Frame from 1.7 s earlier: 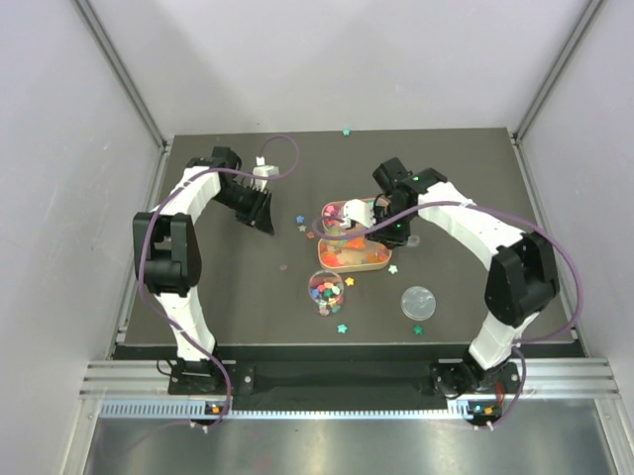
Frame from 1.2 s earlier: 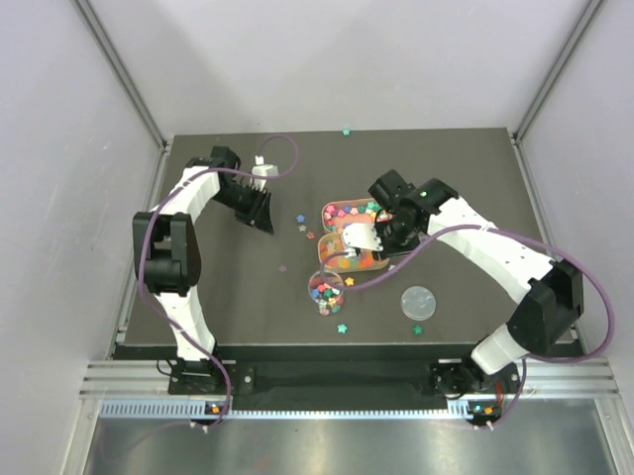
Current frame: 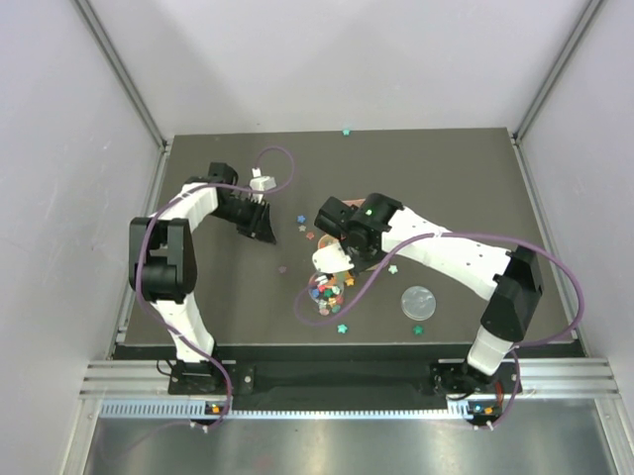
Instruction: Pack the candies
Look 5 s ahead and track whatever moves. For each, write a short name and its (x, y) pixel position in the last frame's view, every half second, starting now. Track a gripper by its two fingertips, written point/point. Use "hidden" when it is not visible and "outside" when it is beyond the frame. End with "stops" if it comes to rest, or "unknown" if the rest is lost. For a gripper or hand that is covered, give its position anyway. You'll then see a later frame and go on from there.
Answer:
clear plastic scoop: (359, 266) (358, 265) (357, 263) (357, 261) (357, 258) (359, 249) (383, 223) (390, 215) (362, 200) (353, 205) (347, 209)
robot's left gripper: (273, 241)/(276, 242) (273, 242)/(276, 243) (272, 240)/(276, 241) (272, 239)/(276, 241) (272, 239)/(275, 240) (270, 232)/(273, 233) (275, 230)/(277, 231) (290, 225)/(291, 226) (302, 184)/(308, 186) (308, 198)/(313, 197) (310, 199)/(314, 198)
robot's right gripper: (384, 252)/(380, 244) (389, 254)/(385, 246) (389, 249)/(384, 242) (386, 246)/(381, 238) (386, 240)/(381, 233) (381, 233)/(375, 226) (428, 205)/(425, 197) (427, 212)/(424, 205) (393, 197)/(391, 189) (377, 209)/(376, 201) (374, 207)/(374, 199)

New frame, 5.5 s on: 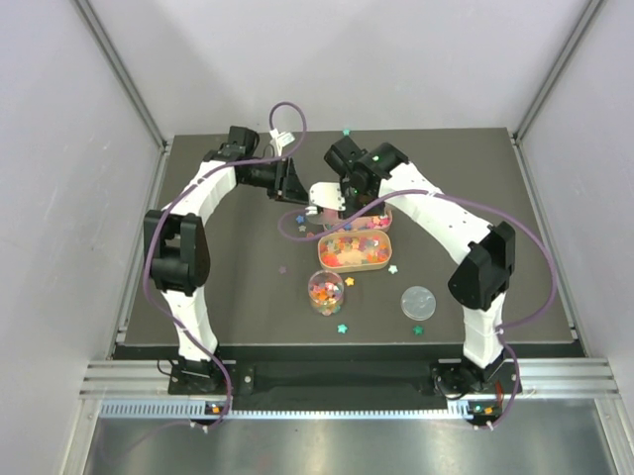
clear plastic scoop: (347, 211) (347, 208) (350, 207) (352, 206) (369, 209) (395, 217) (405, 223) (395, 233) (379, 241) (370, 244) (367, 245)
robot's left gripper: (309, 202)/(313, 201) (308, 203)/(313, 202) (311, 208)/(316, 207) (313, 212)/(318, 212) (301, 192)/(307, 196) (288, 235)/(294, 240) (294, 240)/(300, 243) (302, 254)/(308, 257) (312, 260)/(317, 263) (314, 264)/(319, 267) (316, 268)/(320, 270)
robot's right gripper: (375, 212)/(374, 204) (368, 206)/(367, 198) (358, 203)/(357, 195) (356, 206)/(355, 198) (386, 206)/(385, 198) (415, 207)/(413, 199) (424, 216)/(422, 208) (414, 225)/(411, 218) (407, 229)/(405, 222) (400, 231)/(398, 223) (393, 240)/(392, 233)

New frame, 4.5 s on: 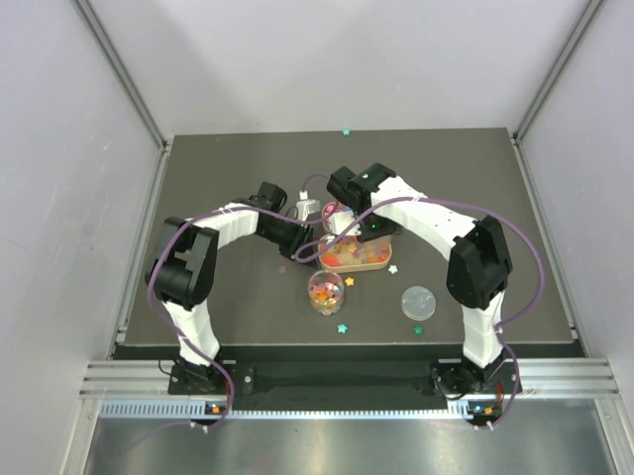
clear plastic scoop: (369, 244) (366, 245) (365, 247) (365, 250) (365, 251) (367, 245) (376, 234) (366, 258) (362, 265) (360, 263) (359, 259)
robot's left gripper: (314, 265)/(319, 268) (316, 268)/(320, 270) (318, 265)/(322, 267) (318, 264)/(322, 265) (312, 245)/(316, 247) (284, 213)/(288, 215) (285, 216)/(289, 218) (283, 224)/(288, 225) (280, 228)/(285, 229) stops
robot's right gripper: (399, 231)/(397, 223) (393, 241)/(391, 234) (381, 241)/(380, 234) (382, 253)/(381, 247) (382, 258)/(382, 252) (384, 246)/(384, 239) (400, 233)/(399, 225) (392, 244)/(389, 236) (393, 248)/(388, 241) (394, 243)/(390, 235) (394, 236)/(388, 229)

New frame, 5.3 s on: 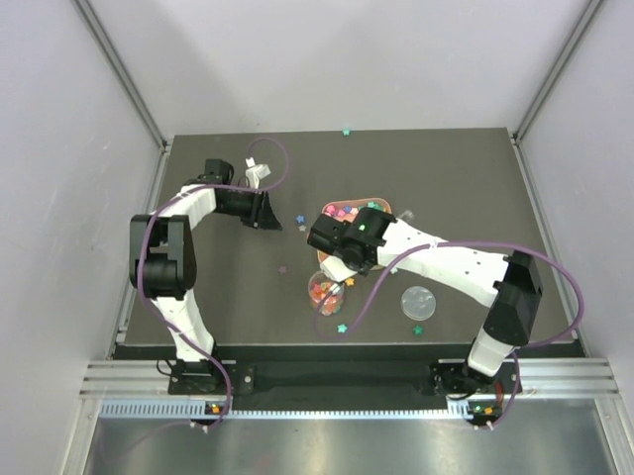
clear plastic scoop: (358, 257) (358, 251) (372, 213) (353, 204) (352, 201) (354, 199) (367, 196) (375, 200) (376, 203) (370, 206) (366, 208)
robot's left gripper: (278, 226)/(282, 228) (279, 226)/(283, 228) (289, 212)/(292, 214) (322, 187)/(322, 187) (332, 196)/(332, 196) (335, 194)/(335, 194) (303, 196)/(308, 199) (305, 208)/(309, 210) (311, 217)/(315, 219) (313, 217)/(318, 219) (316, 215)/(320, 216)
robot's right gripper: (392, 233)/(386, 226) (394, 225)/(388, 218) (409, 198)/(407, 191) (375, 199)/(374, 192) (363, 196)/(362, 188) (360, 192)/(360, 184) (377, 199)/(377, 191) (394, 194)/(393, 187) (406, 193)/(404, 186) (400, 198)/(399, 191) (392, 199)/(391, 193)

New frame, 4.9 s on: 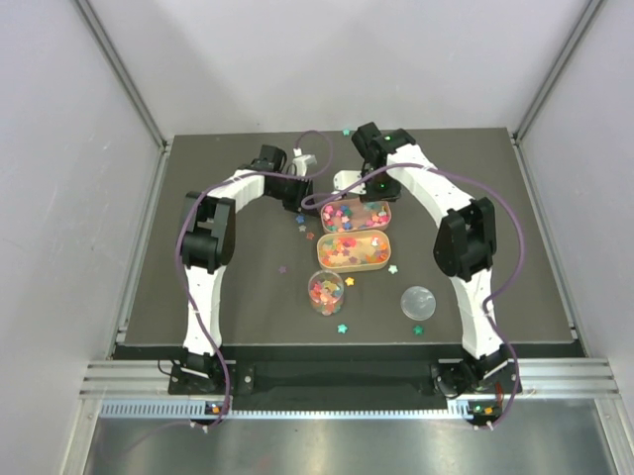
clear plastic scoop: (367, 208) (364, 209) (364, 214) (366, 218) (369, 216) (369, 215) (369, 255) (365, 266) (367, 263) (402, 248) (446, 229)
robot's left gripper: (316, 215)/(320, 216) (316, 215)/(320, 216) (315, 215)/(319, 217) (314, 216)/(318, 217) (299, 200)/(303, 202) (296, 203)/(301, 205) (293, 208)/(298, 210) (293, 213)/(297, 215) (294, 213)/(298, 215) (293, 211)/(298, 213) (286, 211)/(290, 214)
robot's right gripper: (393, 199)/(391, 192) (379, 204)/(378, 198) (377, 217)/(375, 211) (379, 224)/(378, 218) (383, 224)/(382, 218) (392, 205)/(391, 198) (385, 253)/(381, 245) (390, 249)/(385, 242) (390, 242)/(385, 235) (393, 239)/(388, 231) (465, 242)/(469, 236)

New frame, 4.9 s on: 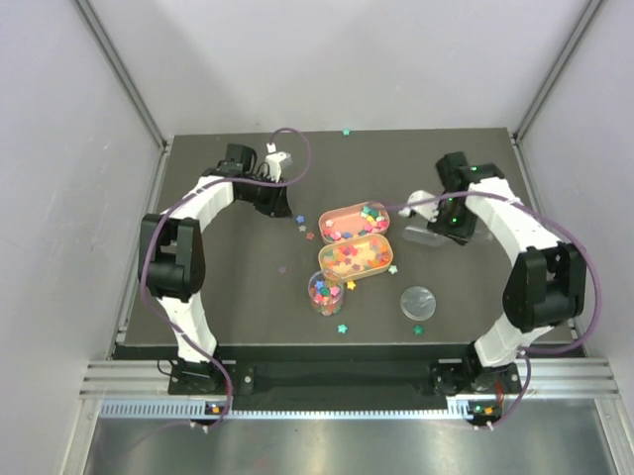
clear plastic scoop: (444, 236) (456, 201) (452, 199) stops
round clear lid: (418, 303) (418, 303) (418, 303) (418, 303) (418, 303) (418, 303) (417, 302) hidden hidden hidden (327, 284)
robot's left gripper: (287, 212)/(292, 215) (282, 217)/(286, 219) (279, 220)/(284, 223) (279, 229)/(284, 232) (278, 236)/(283, 239) (278, 236)/(283, 238) (278, 235)/(283, 238) (278, 235)/(283, 238) (280, 254)/(284, 256) (257, 245)/(263, 247) (254, 250)/(260, 252)
robot's right gripper: (462, 242)/(464, 235) (462, 221)/(468, 218) (453, 219)/(472, 209) (434, 286)/(427, 258) (434, 301)/(413, 272) (435, 312)/(411, 285) (429, 311)/(407, 287) (425, 301)/(409, 276) (380, 258)/(366, 228) (349, 269)/(328, 246) (344, 288)/(320, 268)

